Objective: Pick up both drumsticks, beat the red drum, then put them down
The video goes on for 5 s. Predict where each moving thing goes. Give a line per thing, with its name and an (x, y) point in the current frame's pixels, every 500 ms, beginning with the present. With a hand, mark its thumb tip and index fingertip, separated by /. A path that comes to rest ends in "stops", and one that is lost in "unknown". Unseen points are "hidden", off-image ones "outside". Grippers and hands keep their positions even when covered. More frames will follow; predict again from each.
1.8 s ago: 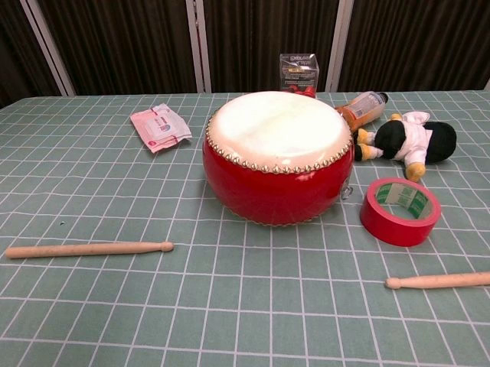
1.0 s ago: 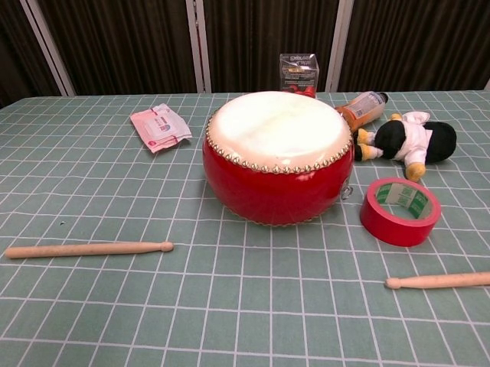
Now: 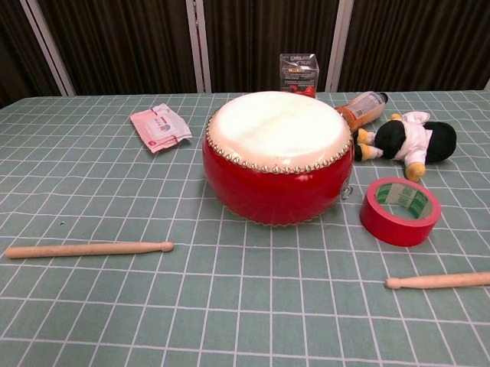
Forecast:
wooden drumstick: (471, 279) (471, 279) (471, 279) (471, 280) (459, 263) (470, 164) (488, 74) (488, 75) stops
left robot hand: outside outside outside outside outside outside outside outside (6, 237)/(18, 217) (24, 247)/(35, 228) (42, 258)/(50, 242)

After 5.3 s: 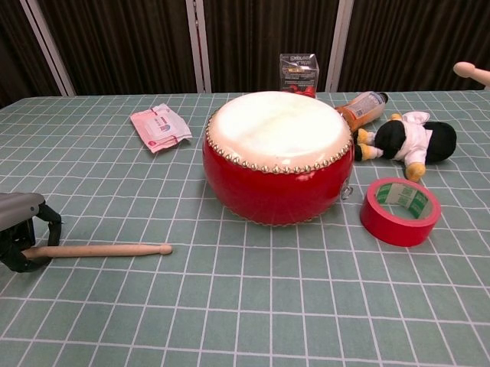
wooden drumstick: (92, 251) (82, 170) (88, 70) (114, 31) (118, 35) (109, 24) (99, 33) (120, 29) (187, 6) (230, 68) (205, 109)
wooden drumstick: (488, 78) (488, 91) (483, 91) (438, 103) (412, 86) (389, 26) (382, 104) (424, 65) (474, 32) (488, 23) (488, 23)
left robot hand: (46, 262)/(52, 248) (30, 182)/(33, 167) (36, 81)/(37, 62) (65, 38)/(66, 21) (71, 41)/(73, 25) (64, 31)/(65, 15) (54, 40)/(55, 23) (74, 36)/(76, 19) (147, 17)/(153, 4) (190, 74)/(194, 62) (169, 125)/(172, 111)
right robot hand: outside outside outside outside (472, 98)/(473, 81) (433, 49)/(437, 29) (439, 112)/(439, 96) (476, 75)/(481, 57) outside outside outside

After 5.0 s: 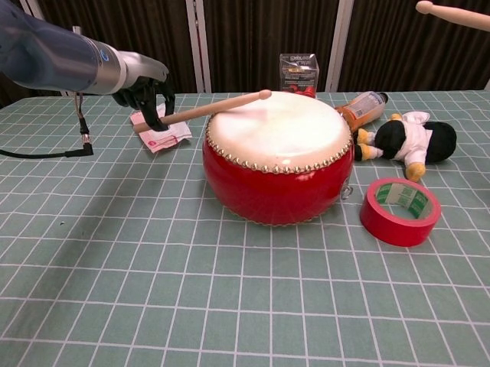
wooden drumstick: (202, 111) (167, 0) hidden hidden hidden (161, 2) (215, 45) (191, 109) (190, 96) (141, 115) (145, 179)
wooden drumstick: (488, 23) (486, 19) (471, 4) (419, 118) (429, 130) (472, 48) (488, 14) (488, 9) (488, 31) (488, 131) (488, 241)
left robot hand: (166, 128)/(169, 114) (129, 10)/(134, 0) outside outside outside (118, 15)/(122, 2) (170, 57)/(174, 39) (151, 115)/(160, 102) (149, 100)/(156, 84) (95, 127)/(100, 110) (95, 189)/(100, 173)
right robot hand: outside outside outside (470, 124)/(465, 108) (479, 109)/(472, 94) outside outside outside outside outside outside

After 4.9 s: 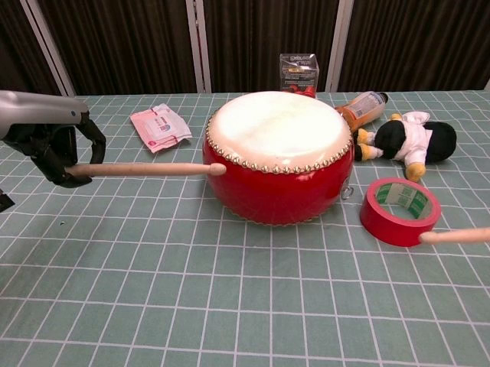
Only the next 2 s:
wooden drumstick: (141, 170) (161, 217) (155, 230) stops
wooden drumstick: (488, 234) (485, 268) (488, 265) (488, 278) (488, 278)
left robot hand: (90, 180)/(95, 164) (114, 222)/(119, 206) (88, 222)/(109, 198) (65, 203)/(97, 163) outside

